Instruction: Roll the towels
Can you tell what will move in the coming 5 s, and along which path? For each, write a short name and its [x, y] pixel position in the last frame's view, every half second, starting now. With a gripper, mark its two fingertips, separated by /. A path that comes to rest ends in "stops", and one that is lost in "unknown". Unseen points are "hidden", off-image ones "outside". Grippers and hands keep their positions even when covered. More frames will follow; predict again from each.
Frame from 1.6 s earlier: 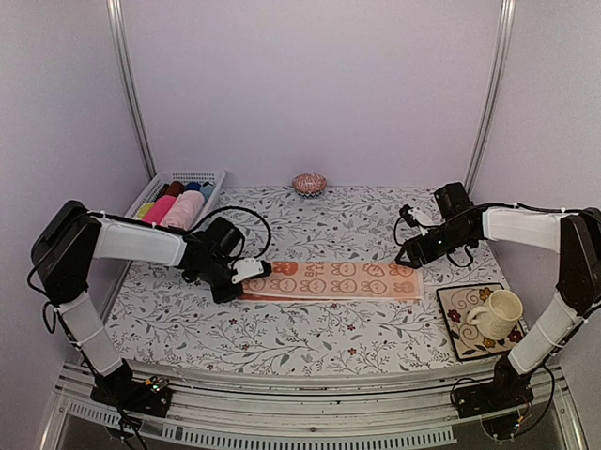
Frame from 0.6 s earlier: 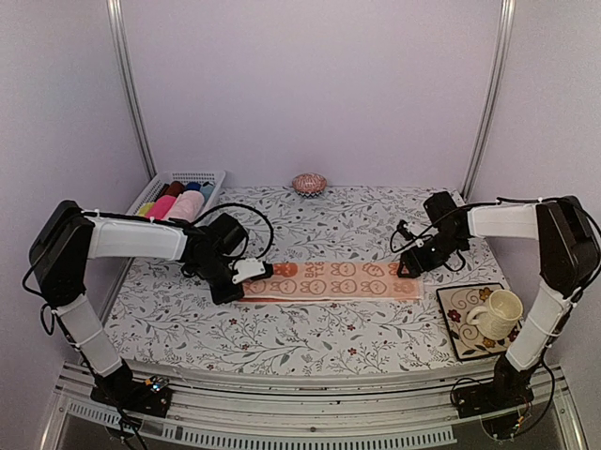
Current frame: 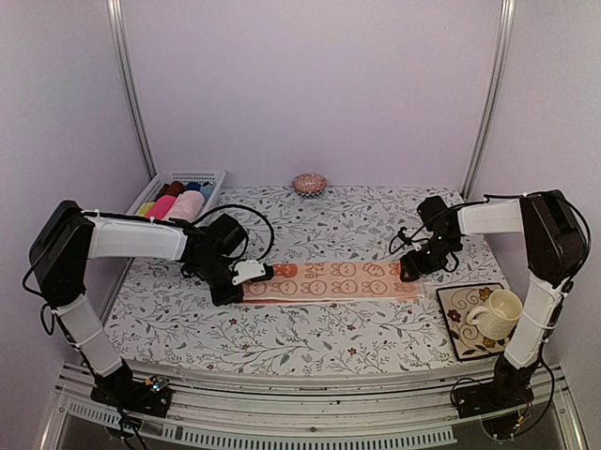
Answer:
orange bunny-print towel: [328, 282] [328, 282] [328, 282] [328, 282] [328, 282] [329, 282] [337, 280] [344, 276] [327, 278] [325, 278] [322, 278]
robot's left gripper: [240, 298]/[241, 302] [235, 276]/[243, 298] [260, 222]/[274, 229] [268, 254]/[280, 254] [266, 258]/[278, 258] [262, 263]/[275, 263] [261, 260]/[275, 260] [250, 257]/[273, 259] [242, 256]/[267, 259] stops
robot's right gripper: [403, 278]/[421, 271] [410, 250]/[438, 241] [412, 247]/[433, 254] [409, 264]/[428, 275] [410, 270]/[426, 280] [408, 276]/[414, 279] [432, 262]/[433, 262] [388, 250]/[389, 251] [338, 258]/[339, 258] [327, 250]/[328, 250] [314, 261]/[315, 261]

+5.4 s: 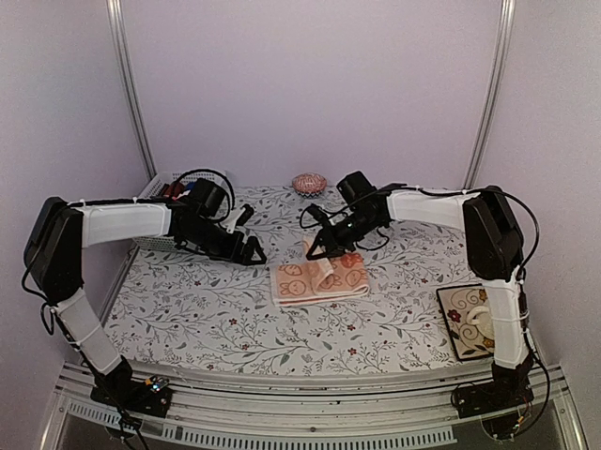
robot's left gripper: [241, 258]/[266, 262] [240, 259]/[266, 262] [240, 259]/[266, 261] [240, 259]/[266, 261] [239, 262]/[265, 265] [253, 256]/[279, 259] [302, 270]/[312, 271] [298, 284]/[307, 285] [298, 281]/[309, 283] [295, 282]/[308, 284] [296, 265]/[314, 270]
robot's right gripper: [308, 259]/[310, 259] [305, 265]/[307, 265] [314, 260]/[316, 260] [309, 263]/[311, 263] [296, 270]/[304, 271] [315, 263]/[322, 264] [340, 253]/[344, 255] [353, 276]/[357, 278] [355, 265]/[358, 268] [354, 289]/[357, 292] [352, 278]/[356, 280]

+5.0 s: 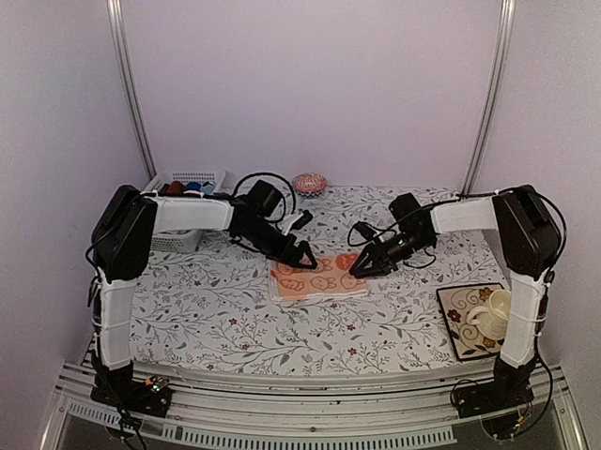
orange bunny-print towel: [317, 278] [317, 278] [317, 278] [317, 278] [320, 274] [323, 270] stops
robot's left gripper: [296, 260]/[316, 266] [314, 251]/[329, 263] [308, 311]/[322, 319] [296, 307]/[315, 318] [291, 263]/[312, 275] [277, 245]/[300, 258] [306, 239]/[323, 248] [317, 255]/[332, 261] [318, 259]/[333, 265] [318, 239]/[332, 244] [324, 231]/[339, 233]
robot's right gripper: [351, 272]/[355, 275] [355, 223]/[367, 226] [350, 238]/[363, 240] [346, 245]/[358, 248] [344, 268]/[355, 271] [349, 274]/[363, 275] [336, 252]/[346, 256] [344, 284]/[352, 290] [346, 287]/[353, 293] [351, 238]/[359, 243] [352, 237]/[363, 243]

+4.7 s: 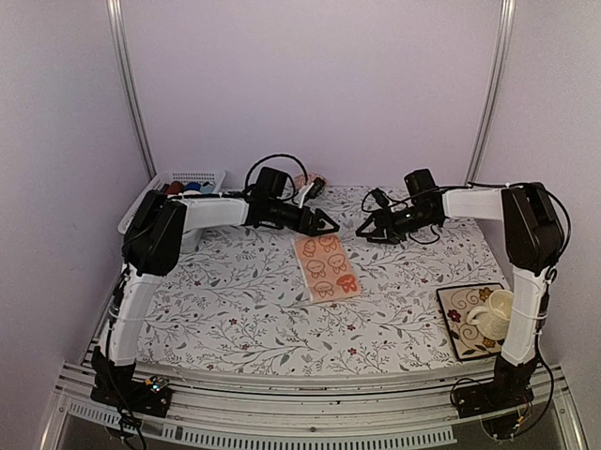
robot's left gripper: [324, 226]/[338, 229] [322, 232]/[337, 232] [300, 208]/[316, 208] [286, 244]/[303, 244] [286, 243]/[303, 244] [287, 244]/[304, 245] [288, 249]/[305, 249] [289, 250]/[306, 250] [295, 251]/[310, 266] [322, 281]/[322, 314] [325, 289]/[324, 306]
robot's right gripper: [357, 234]/[367, 240] [349, 235]/[359, 241] [330, 230]/[339, 233] [324, 230]/[331, 231] [326, 235]/[327, 235] [327, 233]/[327, 233] [331, 231]/[331, 231] [334, 229]/[336, 229] [343, 234]/[357, 233] [369, 211]/[390, 205] [379, 216]/[400, 210]

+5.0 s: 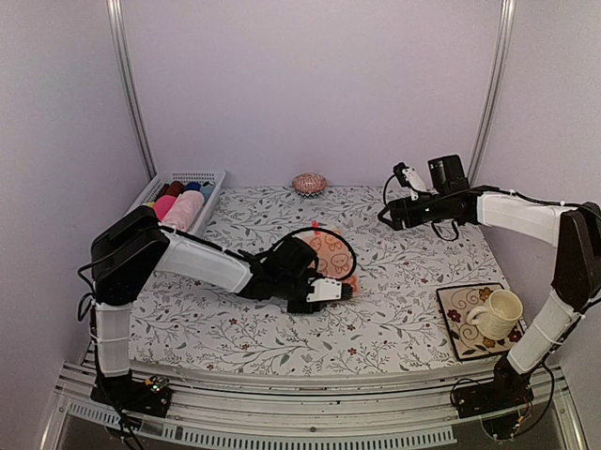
robot's left gripper: [325, 290]/[324, 306] [323, 302]/[323, 302] [314, 301]/[314, 302] [311, 302]/[311, 302] [309, 302]/[309, 302] [308, 300]/[308, 300] [301, 288]/[302, 299] [301, 267]/[303, 285] [313, 279]/[313, 299] [319, 290]/[319, 305] [308, 299]/[309, 314]
robot's right gripper: [379, 217]/[401, 210] [386, 240]/[404, 223] [366, 297]/[364, 260] [349, 315]/[346, 287] [340, 306]/[339, 283] [336, 300]/[336, 295] [336, 295]/[336, 294] [341, 291]/[341, 290] [345, 286]/[345, 286] stops

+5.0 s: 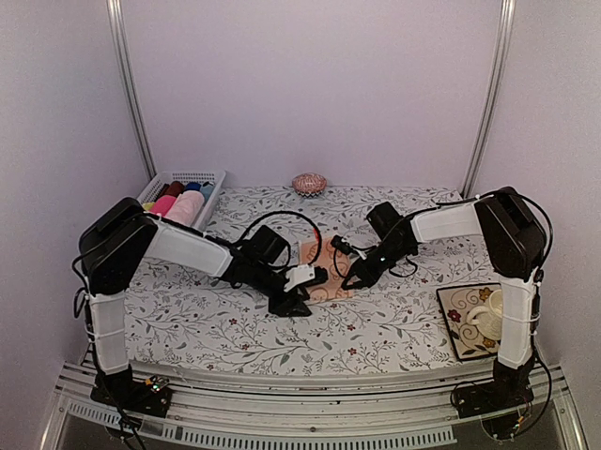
robot's left gripper: [308, 299]/[309, 314] [318, 283]/[318, 300] [316, 282]/[316, 300] [315, 295]/[315, 296] [314, 297]/[314, 298] [311, 293]/[311, 294] [311, 294]/[311, 294] [311, 294]/[311, 294] [300, 290]/[301, 300] [285, 279]/[288, 300] [303, 288]/[303, 306]
robot's right gripper: [345, 287]/[345, 286] [345, 286]/[346, 286] [345, 286]/[346, 286] [344, 287]/[348, 283] [361, 286]/[369, 269] [352, 307]/[351, 277] [343, 299]/[341, 274] [336, 293]/[336, 286] [331, 293]/[331, 291] [333, 293]/[334, 292] [334, 289]/[334, 288]

